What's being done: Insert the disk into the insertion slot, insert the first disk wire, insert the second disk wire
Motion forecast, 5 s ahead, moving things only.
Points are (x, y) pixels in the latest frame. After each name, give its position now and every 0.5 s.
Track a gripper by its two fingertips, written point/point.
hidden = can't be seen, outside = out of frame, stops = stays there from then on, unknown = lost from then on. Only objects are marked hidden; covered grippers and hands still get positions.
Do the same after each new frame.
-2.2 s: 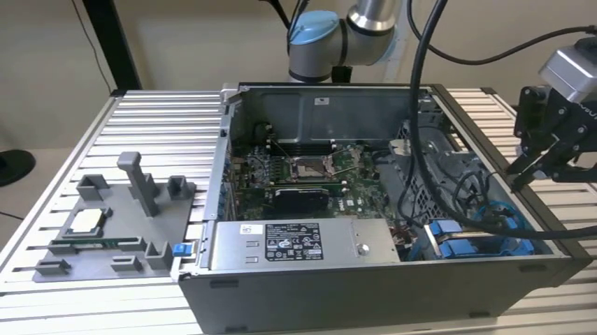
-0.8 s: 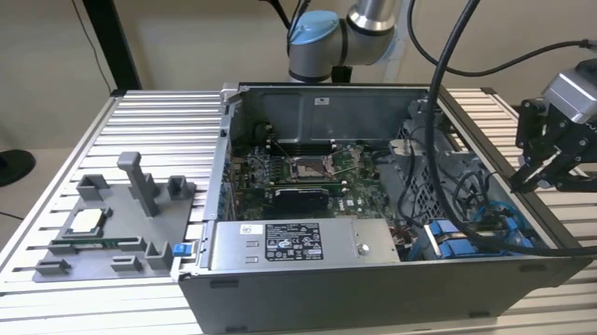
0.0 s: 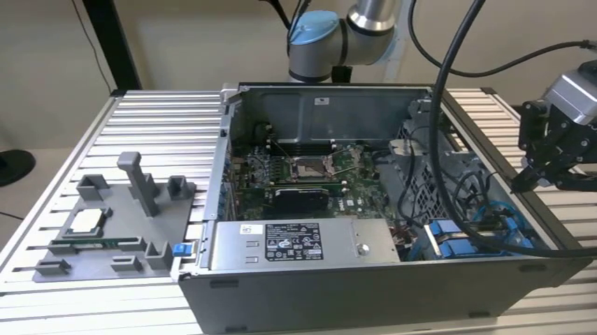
black disk wire: (488, 180) (489, 178) (490, 176) (488, 174) (483, 175) (477, 177) (471, 178) (465, 180) (461, 183) stops
gripper: (522, 183)/(522, 183) (522, 184)/(522, 184) (524, 178)/(524, 178) (522, 175)/(522, 175) (511, 175)/(511, 175) (496, 178)/(496, 178) (487, 181)/(487, 181) (486, 186)/(486, 186) (486, 191)/(486, 191) (486, 195)/(486, 195) (482, 198)/(482, 198)

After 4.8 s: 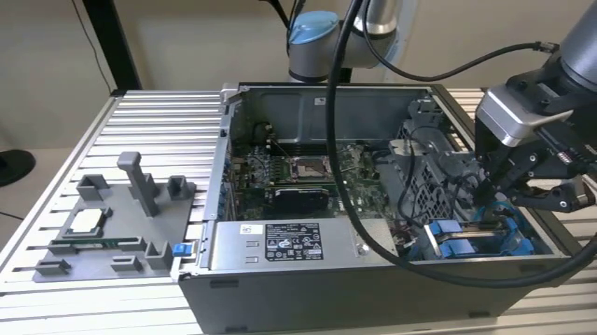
gripper: (484, 197)/(484, 197) (481, 200)/(481, 200) (479, 204)/(479, 204) (479, 205)/(479, 205) (478, 206)/(478, 206) (478, 207)/(478, 207) stops

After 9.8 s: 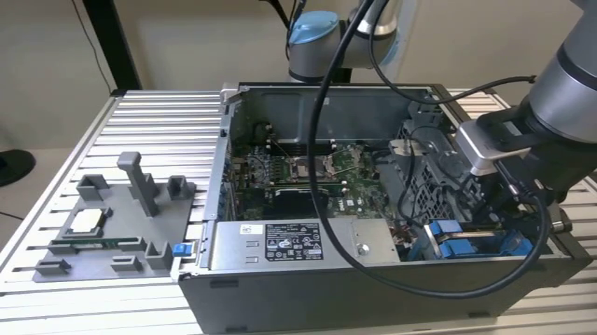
gripper: (483, 215)/(483, 215) (483, 216)/(483, 216) (483, 216)/(483, 216) (483, 216)/(483, 216) (483, 216)/(483, 216) (482, 216)/(482, 216) (482, 217)/(482, 217) (481, 218)/(481, 218) (481, 218)/(481, 218) (481, 218)/(481, 218) (468, 186)/(505, 245)

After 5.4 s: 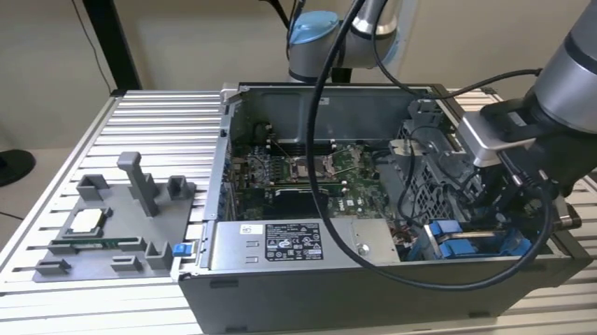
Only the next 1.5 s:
gripper: (472, 179)/(511, 239) (480, 167)/(521, 228) (484, 160)/(527, 221) (484, 159)/(527, 221)

